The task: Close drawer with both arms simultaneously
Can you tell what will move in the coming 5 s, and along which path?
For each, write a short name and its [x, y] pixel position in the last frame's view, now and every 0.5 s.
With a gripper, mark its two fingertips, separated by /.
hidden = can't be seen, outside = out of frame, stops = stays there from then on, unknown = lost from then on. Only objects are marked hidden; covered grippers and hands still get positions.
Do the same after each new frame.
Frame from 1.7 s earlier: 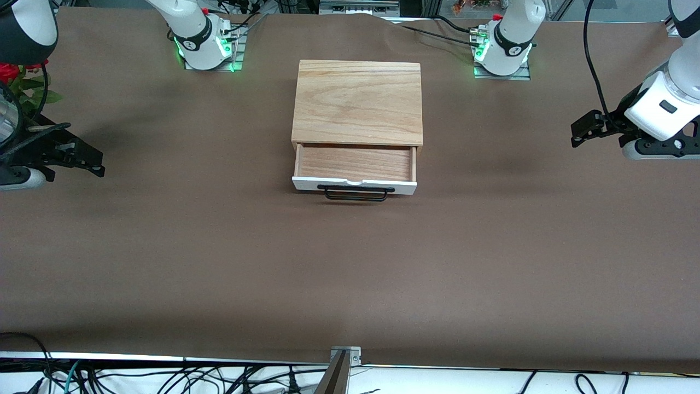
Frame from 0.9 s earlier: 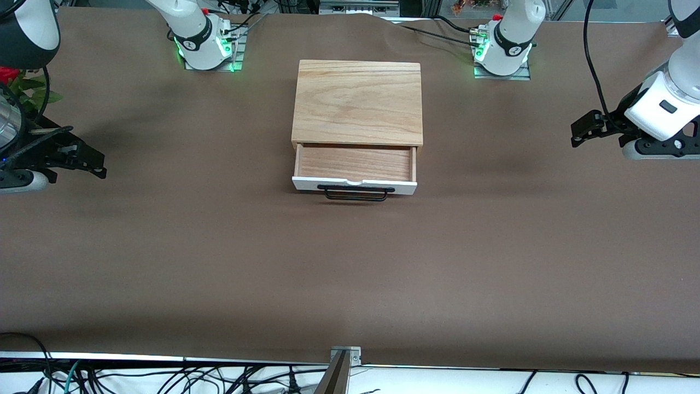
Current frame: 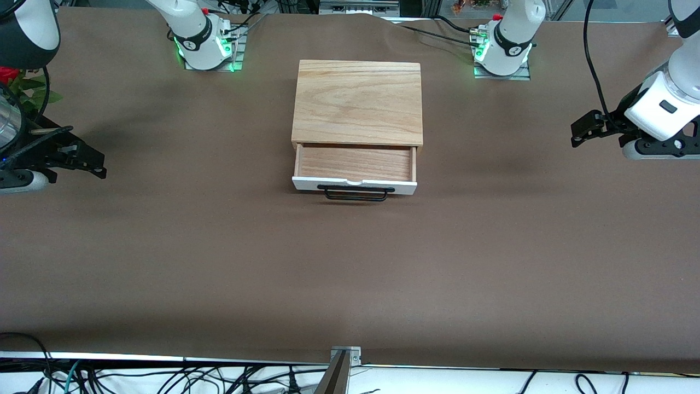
robot's left gripper: [573, 143]/[618, 143] [574, 143]/[618, 143] [574, 143]/[618, 143] [575, 143]/[619, 143] [574, 143]/[618, 143] [574, 143]/[619, 142] [574, 143]/[619, 142] [566, 144]/[611, 144] [492, 156]/[529, 163] [418, 189]/[449, 197] [383, 189]/[411, 198]
robot's right gripper: [58, 180]/[103, 176] [58, 180]/[103, 176] [58, 180]/[103, 176] [62, 181]/[107, 177] [121, 205]/[161, 197] [192, 226]/[226, 215] [233, 230]/[265, 218] [259, 229]/[289, 216] [275, 224]/[304, 211] [298, 218]/[325, 206] [308, 214]/[334, 201]

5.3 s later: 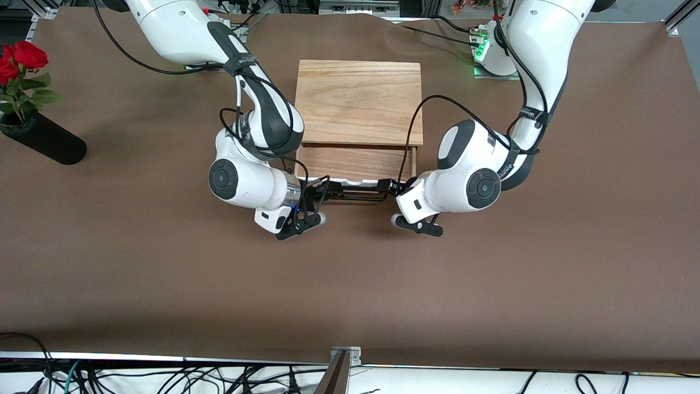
white-fronted wooden drawer with black handle: [355, 169] [356, 166] [356, 159] [357, 153] stops
robot's left gripper: [380, 189]/[408, 197] [379, 189]/[407, 197] [380, 174]/[408, 183] [384, 156]/[411, 166] [385, 154]/[412, 164] [385, 152]/[412, 162] [386, 152]/[413, 162] [407, 166]/[435, 175] [458, 184]/[490, 191] [523, 179]/[558, 183] [577, 167]/[619, 168]
robot's right gripper: [314, 208]/[341, 196] [313, 200]/[339, 188] [313, 192]/[338, 180] [314, 177]/[341, 168] [313, 164]/[340, 154] [312, 159]/[339, 149] [314, 158]/[340, 149] [314, 167]/[341, 157] [266, 203]/[297, 195] [221, 220]/[253, 215] [119, 226]/[157, 226]

